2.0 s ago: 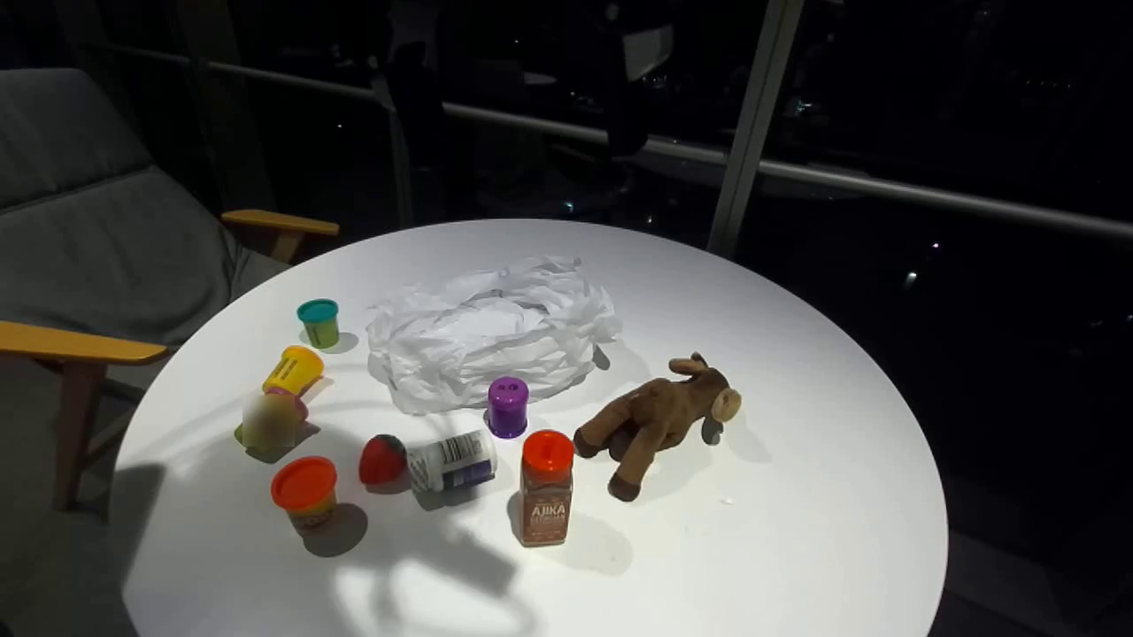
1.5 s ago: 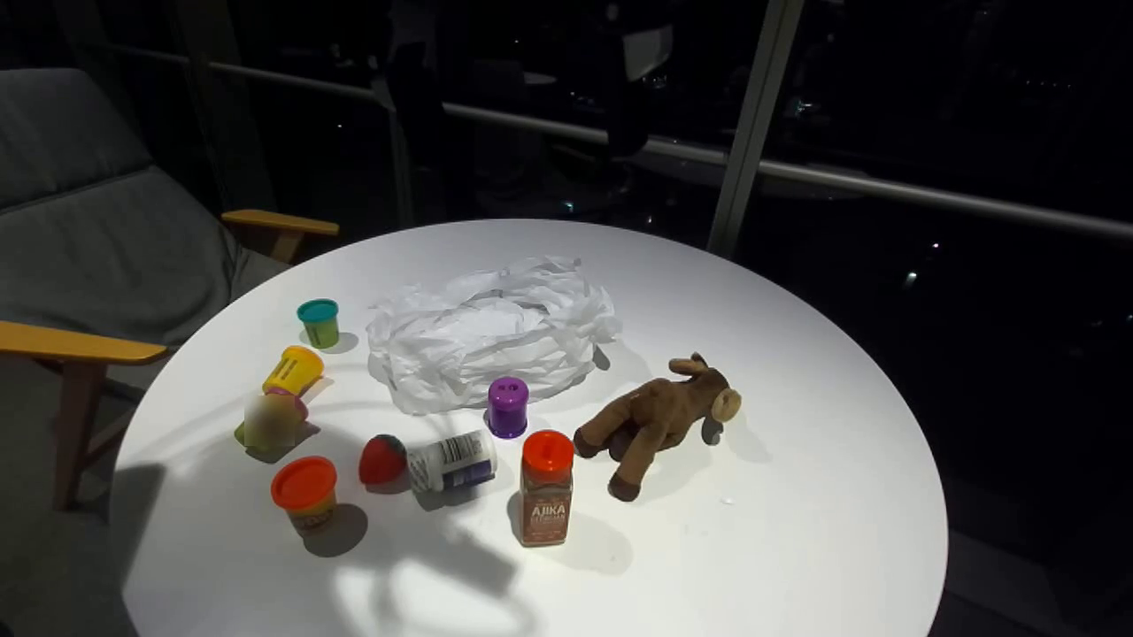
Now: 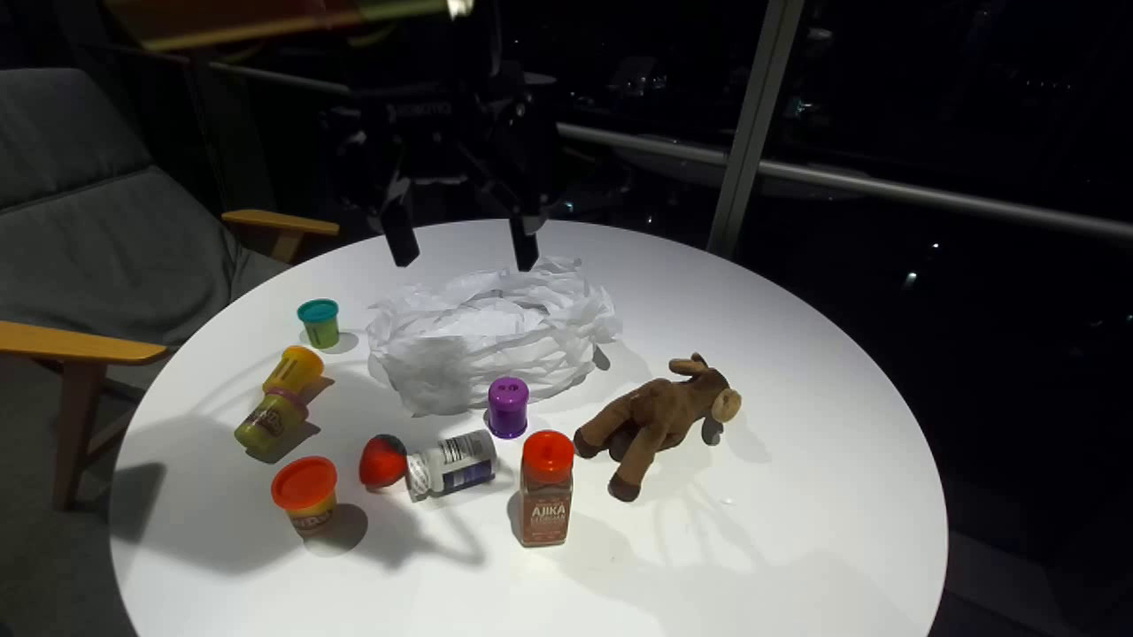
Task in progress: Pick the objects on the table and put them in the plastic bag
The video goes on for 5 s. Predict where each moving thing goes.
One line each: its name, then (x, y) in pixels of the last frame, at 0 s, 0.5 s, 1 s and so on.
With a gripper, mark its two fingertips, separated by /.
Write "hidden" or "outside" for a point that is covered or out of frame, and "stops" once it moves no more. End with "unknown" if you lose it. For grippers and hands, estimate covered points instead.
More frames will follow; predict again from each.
purple plastic cup: (508, 407) (508, 407) (508, 407) (508, 407) (519, 407) (541, 381) (505, 283) (504, 281) (522, 300) (538, 310) (541, 313)
gripper: (531, 261)/(417, 260) (489, 352)/(398, 351) (531, 380)/(449, 380) (546, 391)/(470, 391) (549, 408)/(499, 408) (562, 394)/(521, 393) (527, 264)/(489, 265) (511, 280)/(484, 277) (550, 299)/(531, 293) (552, 316)/(534, 306) (569, 302)/(540, 283)

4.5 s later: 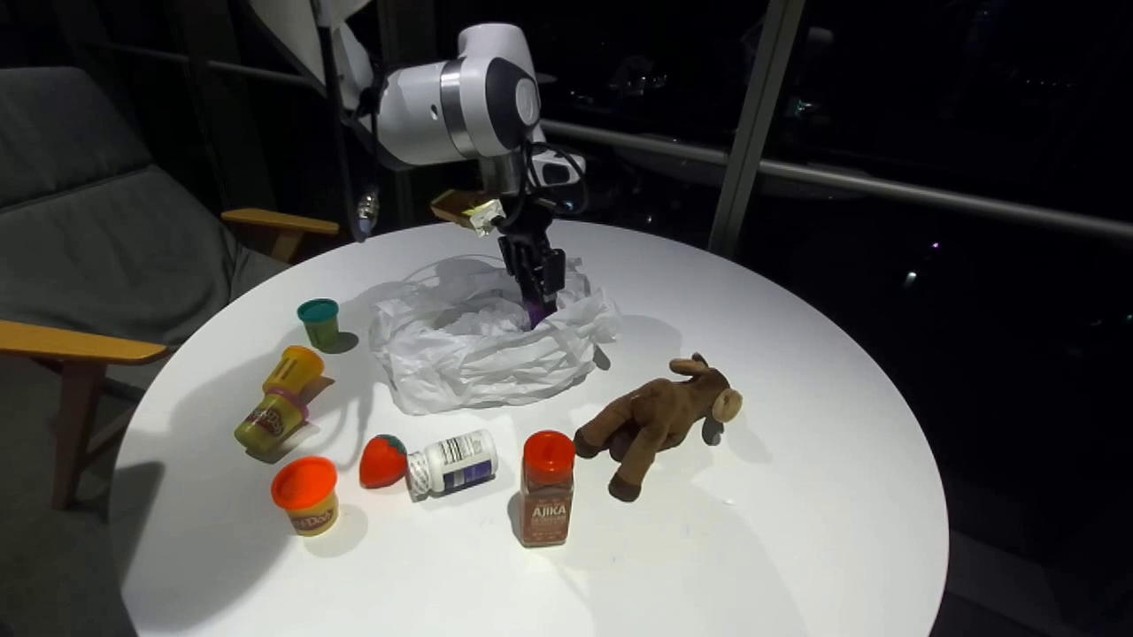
gripper: (551, 315)/(534, 306) (568, 305)/(539, 286) (559, 267)/(529, 252) (524, 267)/(495, 250) (492, 347)/(458, 320) (411, 475)/(379, 421) (424, 502)/(381, 438) (421, 491)/(380, 426) (418, 415)/(385, 362) (446, 448)/(413, 396) (465, 471)/(431, 421)

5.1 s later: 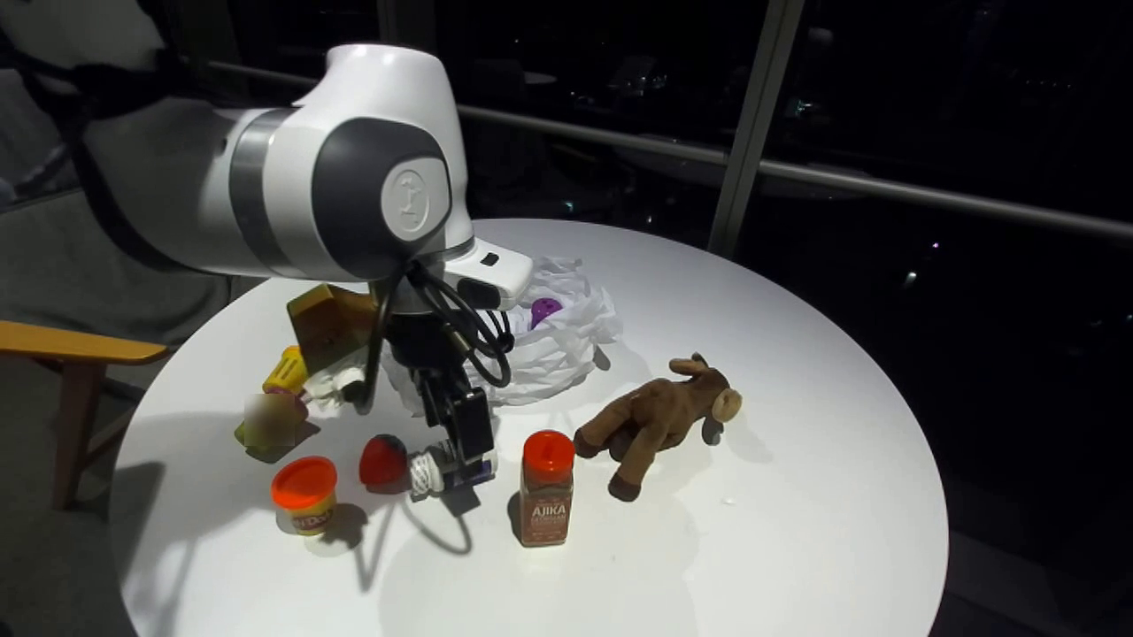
white pill bottle: (453, 464) (456, 462) (467, 413) (499, 293) (514, 299) (547, 324) hidden hidden hidden hidden hidden
gripper: (469, 473)/(436, 424) (480, 468)/(461, 442) (493, 429)/(477, 404) (527, 280)/(509, 266) (538, 306)/(520, 293) (569, 336)/(552, 322) (576, 326)/(548, 302) (551, 272)/(517, 254) (496, 289)/(452, 279) (439, 370)/(382, 353) (418, 418)/(352, 390)

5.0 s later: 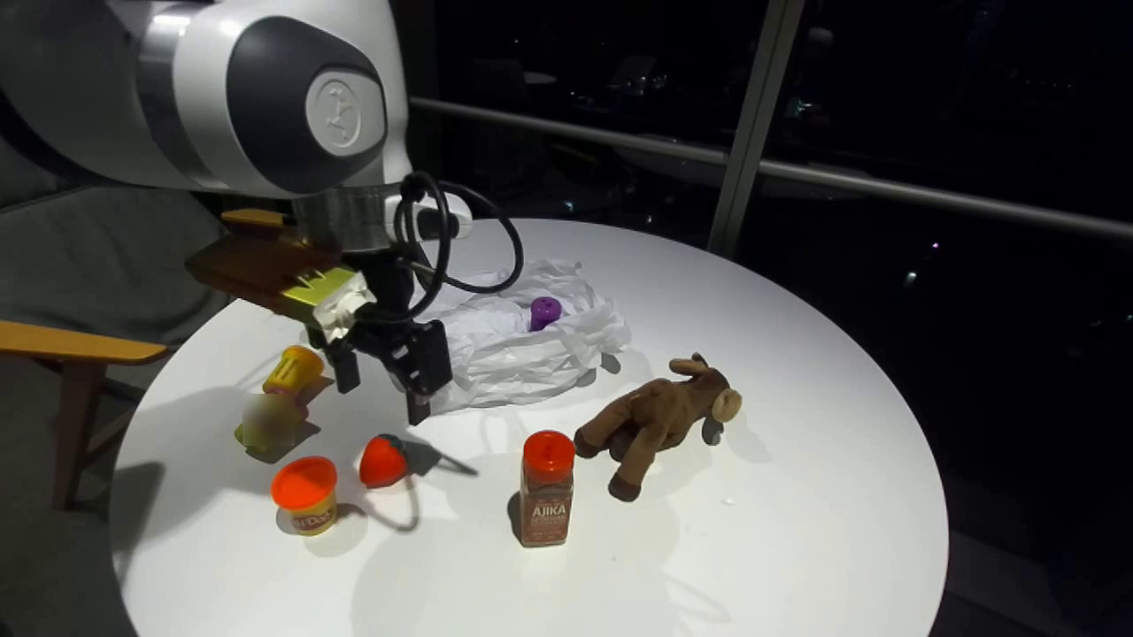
red toy strawberry: (382, 462) (382, 462) (382, 462) (382, 459) (402, 428) (450, 270) (483, 262) (487, 286) (493, 309) (510, 313) (510, 313)
gripper: (418, 418)/(352, 390) (397, 448)/(329, 413) (401, 471)/(333, 435) (405, 469)/(364, 448) (424, 438)/(392, 421) (473, 271)/(443, 263) (501, 268)/(477, 259) (508, 285)/(486, 276) (508, 313)/(486, 304) (512, 285)/(473, 270) (434, 253)/(392, 241)

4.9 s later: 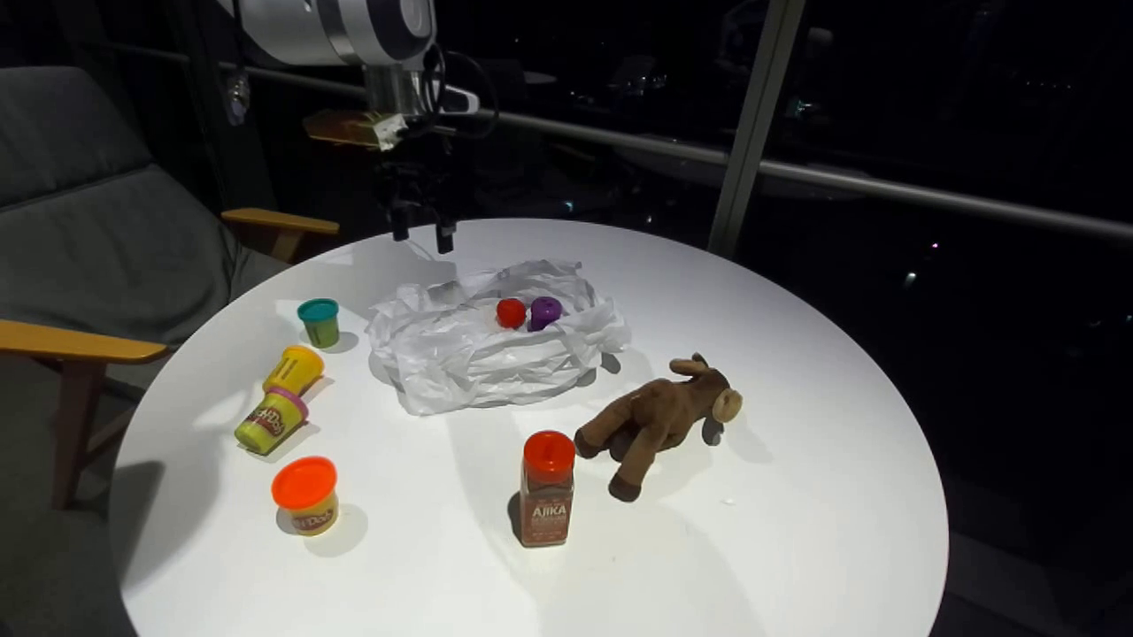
green tub with teal lid: (320, 322) (320, 322) (320, 322) (320, 322) (320, 319) (356, 288) (429, 247) (445, 280) (457, 305) stops
gripper: (447, 252)/(405, 241) (368, 274)/(327, 260) (345, 313)/(304, 297) (334, 318)/(295, 300) (328, 324)/(306, 312) (369, 283)/(346, 275) (446, 245)/(423, 239) (473, 299)/(450, 291) (463, 304)/(443, 293) (470, 310)/(448, 298) (456, 259)/(416, 249)

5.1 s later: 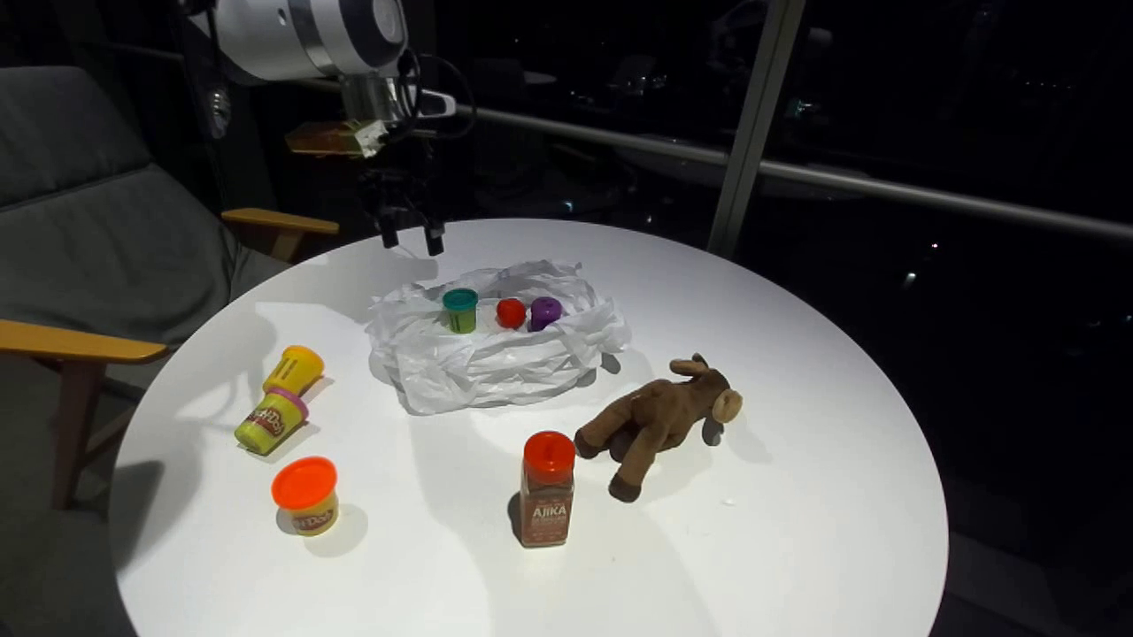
small yellow tub: (292, 373) (292, 373) (292, 373) (293, 373) (295, 374) (305, 375) (322, 377) (321, 377) (324, 349) (337, 296) (418, 262)
gripper: (437, 254)/(394, 247) (365, 301)/(315, 297) (316, 349)/(253, 345) (304, 364)/(233, 359) (302, 372)/(231, 365) (328, 375)/(292, 371) (344, 375)/(292, 371) (352, 385)/(284, 379) (338, 380)/(305, 377) (361, 308)/(333, 305) (450, 284)/(425, 280)

